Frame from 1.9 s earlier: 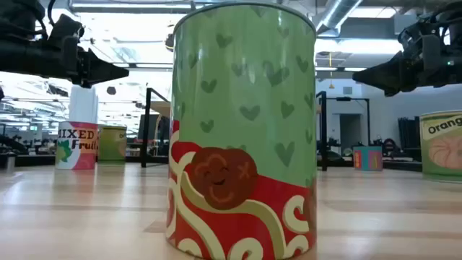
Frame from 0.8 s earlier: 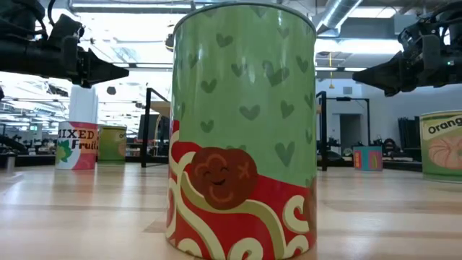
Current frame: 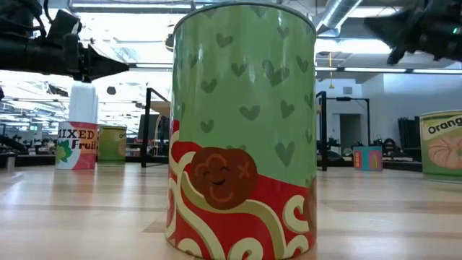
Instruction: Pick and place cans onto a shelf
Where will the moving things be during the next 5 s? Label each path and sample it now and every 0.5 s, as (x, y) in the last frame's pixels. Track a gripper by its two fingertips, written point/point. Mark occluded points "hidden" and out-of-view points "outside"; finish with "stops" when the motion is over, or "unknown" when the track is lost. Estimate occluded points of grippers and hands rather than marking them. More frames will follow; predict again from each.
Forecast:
small blue and pink tin: (368, 158) (368, 158) (368, 158) (368, 158) (369, 147) (369, 134) (370, 120) hidden hidden hidden hidden
robot's right gripper: (365, 14)/(364, 17) (357, 66)/(357, 67) (362, 116)/(364, 117) (359, 135)/(367, 136) (361, 150)/(368, 149) (364, 152)/(365, 151) (359, 109)/(360, 109) (300, 43)/(300, 43) (250, 75)/(251, 75) (253, 94)/(253, 94) (251, 93)/(252, 93)

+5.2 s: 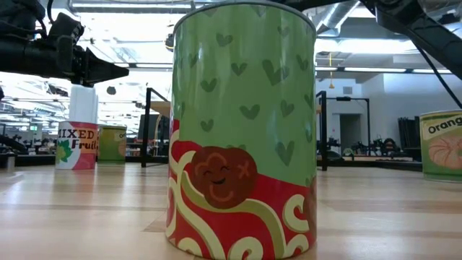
green oranges can: (112, 144) (112, 144) (112, 144) (112, 144) (112, 144) (112, 144) (112, 144) (112, 144) (112, 145) (113, 145) (110, 132)
robot's left gripper: (128, 73)/(128, 73) (128, 73)/(128, 73) (127, 73)/(127, 73) (126, 60)/(126, 60) (123, 78)/(123, 78) (117, 98)/(116, 98) (117, 112)/(117, 114) (119, 122)/(119, 126) (119, 131)/(120, 134) (118, 130)/(118, 131) (114, 118)/(114, 118)
robot's right gripper: (250, 93)/(253, 93) (245, 49)/(245, 49) (218, 32)/(218, 32) (238, 16)/(238, 16) (276, 11)/(275, 11) outside stops

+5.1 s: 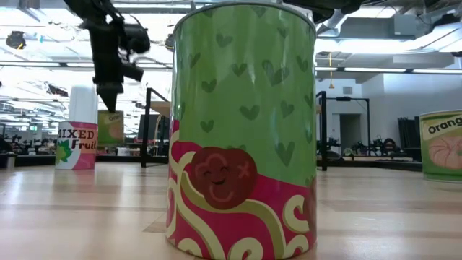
green oranges can: (110, 129) (103, 72) (119, 49) (137, 58) (140, 102) (141, 131) (144, 131) (148, 133) (154, 140) stops
robot's left gripper: (113, 110)/(113, 110) (92, 51)/(92, 51) (109, 18)/(109, 18) (121, 11)/(121, 11) (127, 77)/(127, 77) (128, 96)/(128, 96) (129, 96)/(129, 96) (132, 105)/(132, 105) (153, 87)/(146, 88) (137, 29)/(131, 26) (112, 14)/(111, 13)
robot's right gripper: outside outside outside outside outside outside outside outside outside outside outside/(197, 3)

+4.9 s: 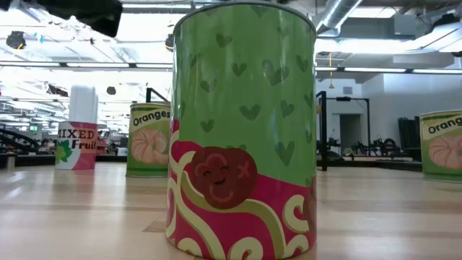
green oranges can: (154, 140) (153, 140) (153, 140) (154, 140) (154, 140) (154, 140) (165, 141) hidden hidden hidden hidden
robot's left gripper: (115, 8)/(114, 8) (111, 19)/(110, 19) (113, 18)/(113, 18) (115, 19)/(114, 19) (115, 19)/(114, 19) (115, 19)/(114, 19) (115, 16)/(115, 16) (115, 17)/(115, 16) (116, 16)/(115, 16) outside outside
robot's right gripper: outside (161, 69)/(160, 73) (146, 102)/(145, 101) (147, 95)/(147, 93) (156, 104)/(156, 103) (160, 108)/(160, 106) (165, 111)/(165, 110) (180, 62)/(180, 63) (264, 7)/(264, 7) (289, 50)/(289, 50) (297, 61)/(297, 61)

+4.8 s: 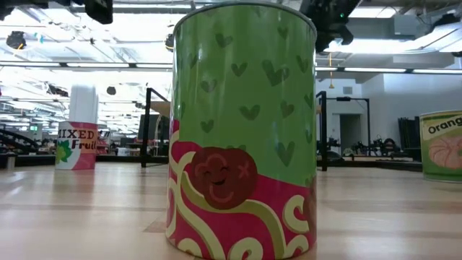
robot's left gripper: outside outside outside outside (139, 1)/(139, 1) (141, 14)/(141, 14) (161, 53)/(160, 53) (191, 66)/(185, 65) (178, 45)/(177, 44) (157, 27)/(156, 26) (150, 23)/(150, 23)
robot's right gripper: (296, 59)/(296, 59) (294, 71)/(293, 71) (289, 75)/(287, 75) (288, 75)/(286, 75) (287, 39)/(287, 39) (275, 17)/(275, 17) (267, 29)/(267, 29) (248, 30)/(248, 30) (235, 78)/(234, 80) (234, 120)/(231, 117) (232, 95)/(229, 94)

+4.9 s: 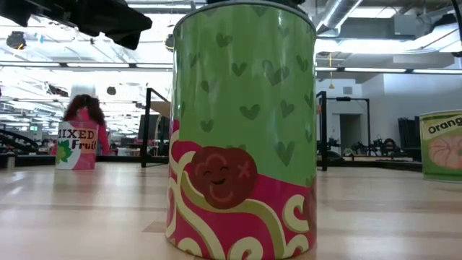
robot's left gripper: (150, 23)/(150, 23) (151, 24)/(151, 24) (145, 33)/(145, 33) (134, 33)/(134, 33) (133, 34)/(133, 34) (133, 35)/(133, 35) (132, 37)/(132, 37) (130, 34)/(130, 34) stops
robot's right gripper: (228, 92)/(226, 90) (234, 108)/(232, 106) (235, 109)/(234, 107) (236, 115)/(235, 114) (241, 109)/(240, 109) (217, 20)/(216, 20) (229, 46)/(229, 46) (230, 48)/(230, 48) (230, 49)/(230, 49) (227, 61)/(227, 61) (225, 68)/(225, 68)

